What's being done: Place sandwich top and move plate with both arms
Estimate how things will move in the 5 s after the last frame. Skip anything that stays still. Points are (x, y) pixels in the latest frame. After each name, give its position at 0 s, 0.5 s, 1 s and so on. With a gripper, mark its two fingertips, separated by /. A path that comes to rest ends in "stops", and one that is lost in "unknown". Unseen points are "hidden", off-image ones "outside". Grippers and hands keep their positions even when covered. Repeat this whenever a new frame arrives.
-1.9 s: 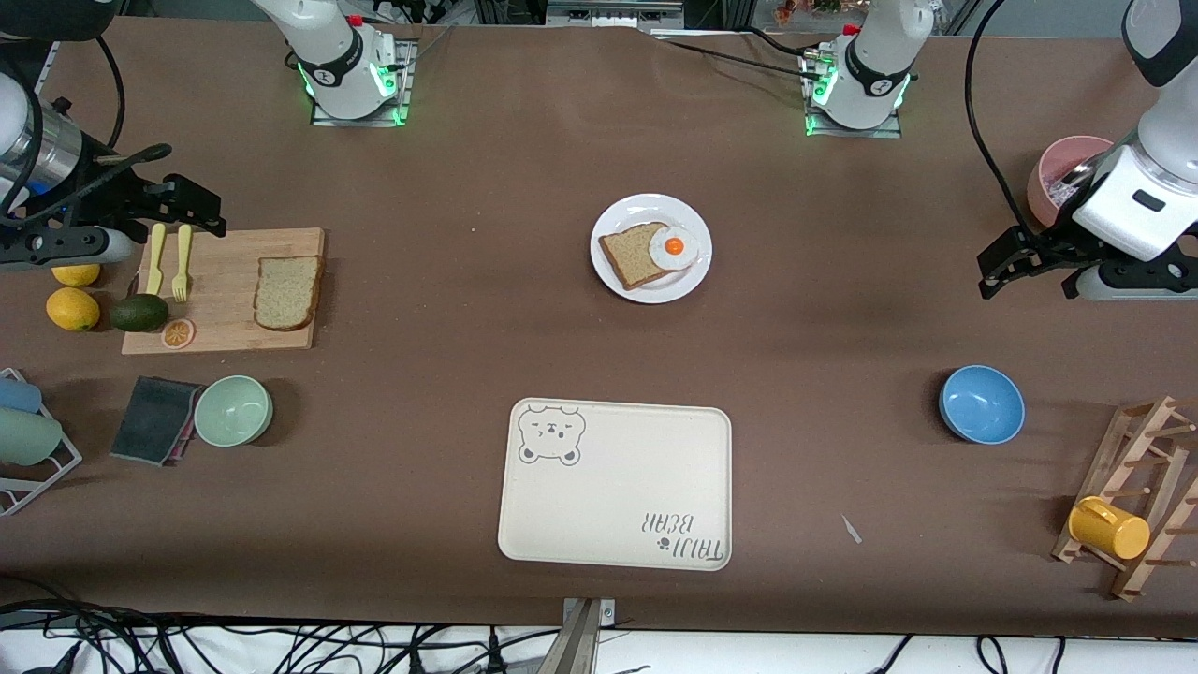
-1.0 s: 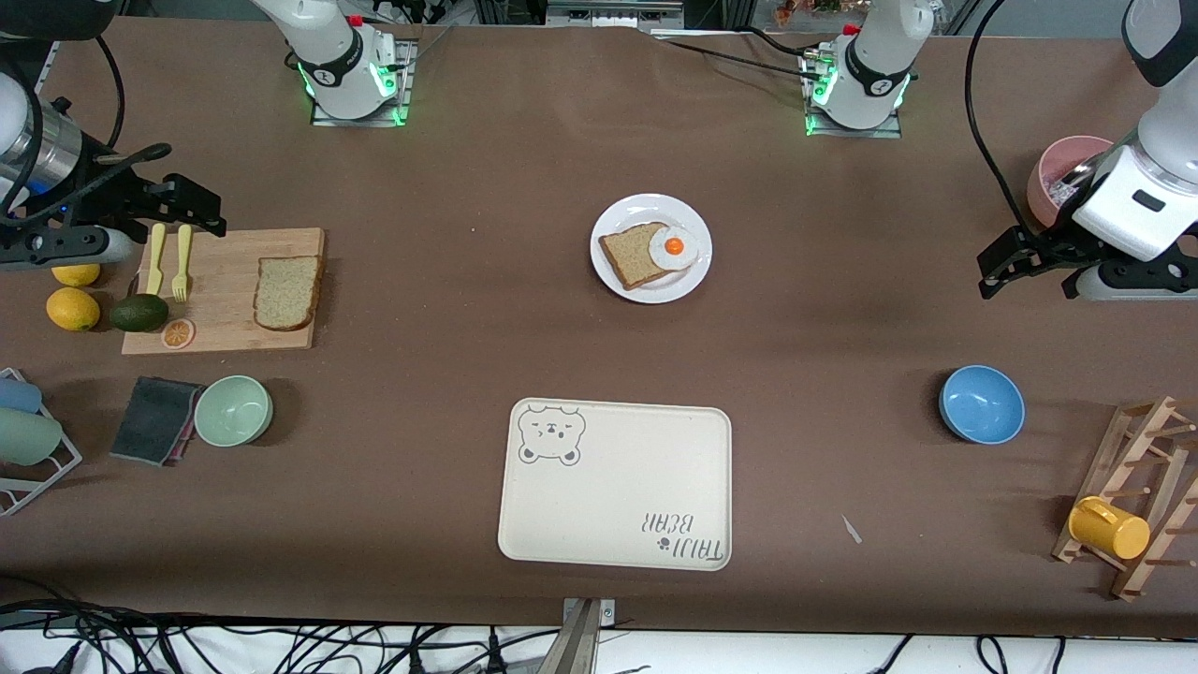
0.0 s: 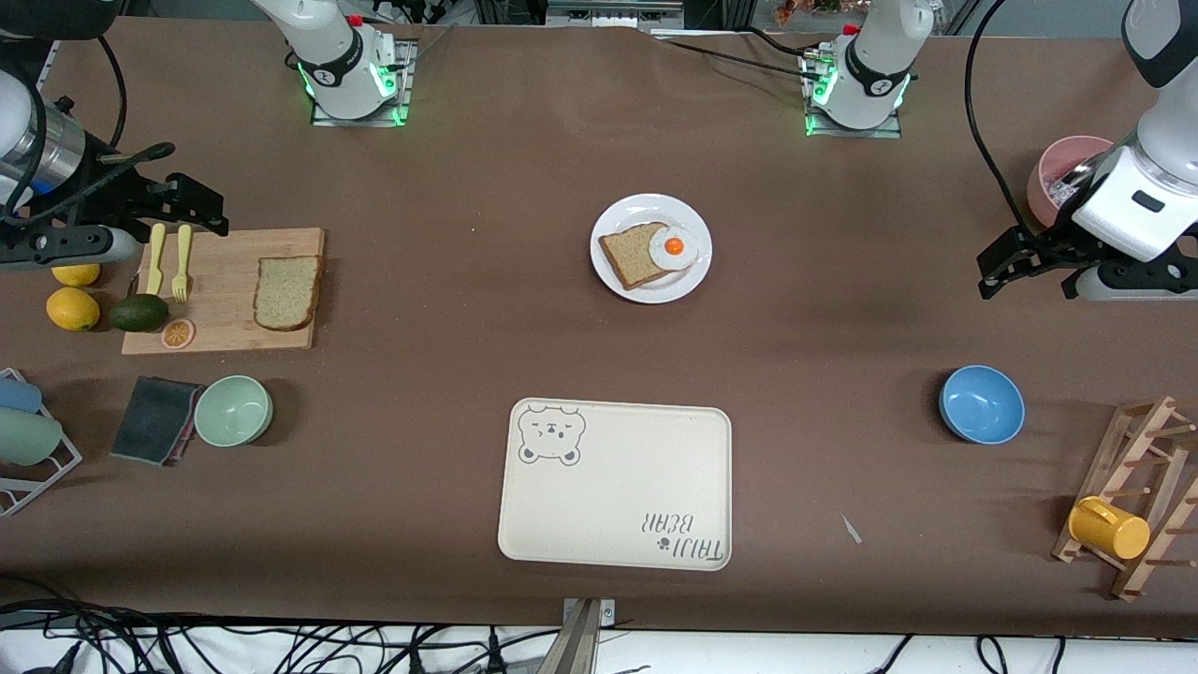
robot's right gripper: (146, 234)/(218, 228) (147, 233)/(219, 227) (147, 233)/(219, 226) (186, 274)/(251, 269) (235, 304)/(292, 299) (253, 310)/(302, 309) (283, 317)/(323, 317) (293, 306)/(329, 306) (300, 300)/(325, 300) (305, 300)/(308, 300) (304, 302)/(306, 302)

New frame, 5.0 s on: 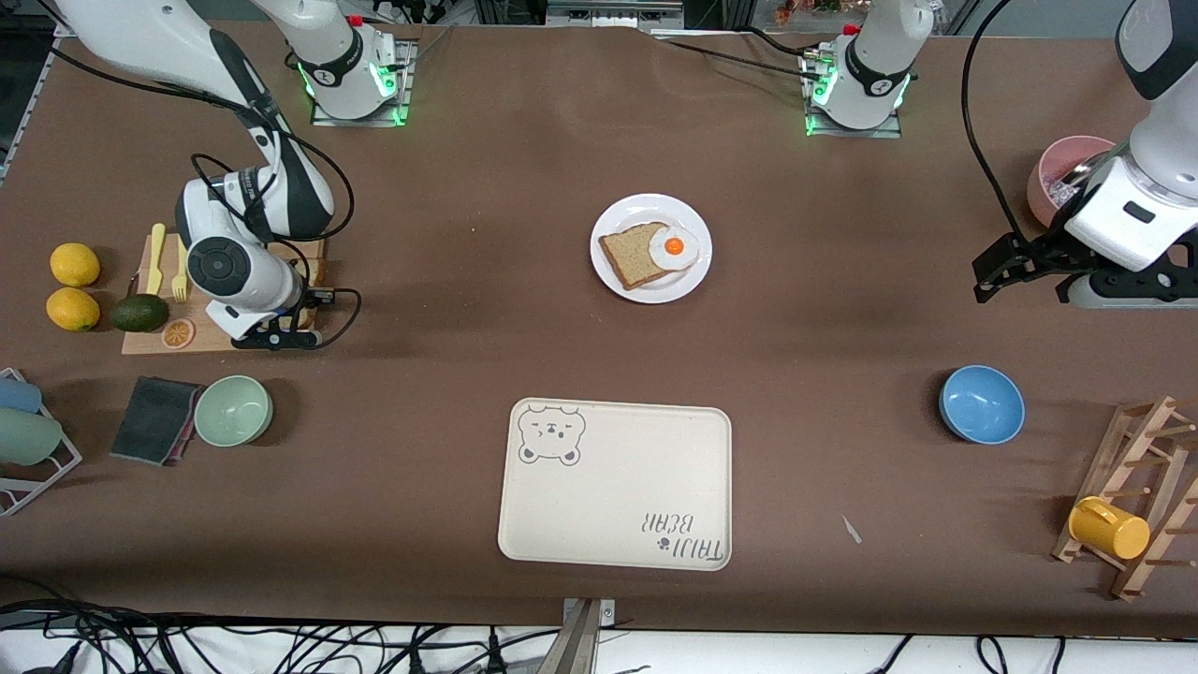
bread slice with dark crust: (286, 292) (298, 299) (371, 288) (499, 246) (594, 234) (633, 236) (637, 244) stops
robot's left gripper: (979, 295)/(1054, 295) (979, 295)/(1054, 295) (979, 295)/(1054, 296) (979, 295)/(1054, 296) (979, 295)/(1054, 296) (979, 295)/(1054, 296) (979, 295)/(1054, 296) (976, 297)/(1050, 297) (897, 312)/(963, 317) (757, 293)/(807, 306) (696, 280)/(729, 303)
robot's right gripper: (304, 302)/(306, 302) (312, 308)/(314, 308) (379, 293)/(382, 293) (516, 239)/(519, 239) (605, 229)/(608, 230) (646, 222)/(648, 223) (633, 246)/(643, 250) (614, 243)/(659, 260) (527, 270)/(585, 284) (411, 303)/(474, 308) (340, 297)/(406, 299)

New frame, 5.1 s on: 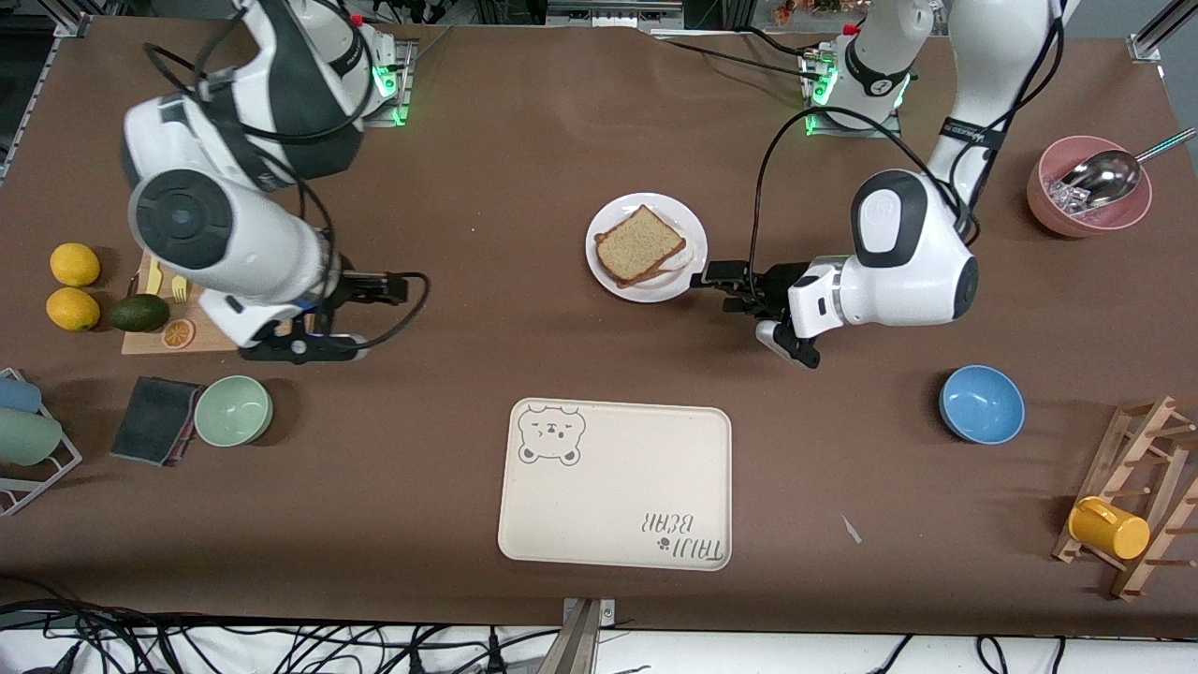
bread slice with dark crust: (640, 245) (640, 245) (640, 245) (640, 245) (640, 245) (636, 248) (630, 282) (618, 340) (623, 418) (639, 473) (630, 480)
white plate: (651, 247) (651, 247) (651, 247) (651, 247) (647, 247) (645, 248) (638, 279) (624, 332) (629, 405) (643, 460) (633, 467)
light brown bread slice: (638, 255) (638, 255) (638, 255) (638, 255) (636, 254) (633, 256) (627, 289) (612, 345) (618, 419) (634, 474) (625, 480)
robot's left gripper: (692, 280)/(723, 303) (690, 271)/(707, 292) (689, 282)/(705, 298) (688, 278)/(698, 292) (673, 271)/(679, 281) (676, 275)/(677, 276) (681, 294)/(681, 296) (674, 351)/(675, 351) (681, 420)/(681, 421) (694, 470)/(694, 471) (679, 473)/(680, 473)
robot's right gripper: (324, 296)/(390, 298) (199, 285)/(270, 289) (141, 280)/(213, 284) (142, 283)/(215, 287) (153, 296)/(224, 298) (152, 298)/(224, 301) stops

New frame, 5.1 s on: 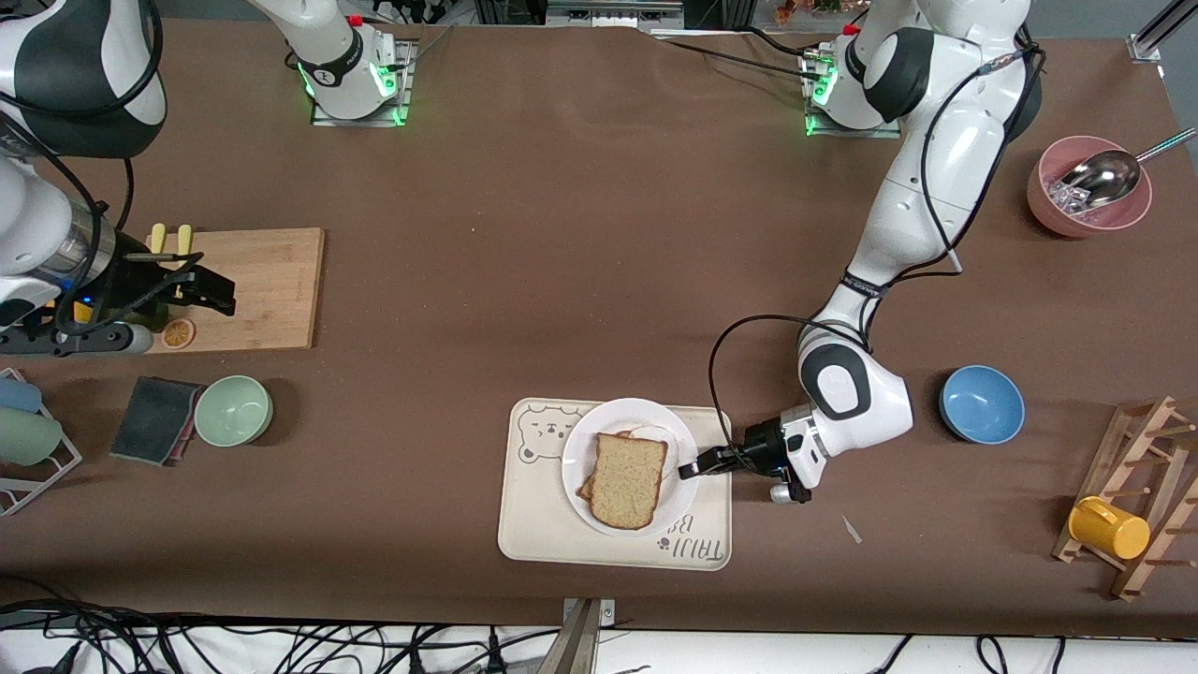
robot's left gripper: (679, 473)/(680, 474) (686, 484)/(700, 487) (717, 479)/(751, 488) (791, 431)/(840, 447) (863, 366)/(923, 383) (919, 281)/(993, 297) (936, 281)/(1009, 293) (979, 266)/(1056, 274) stops

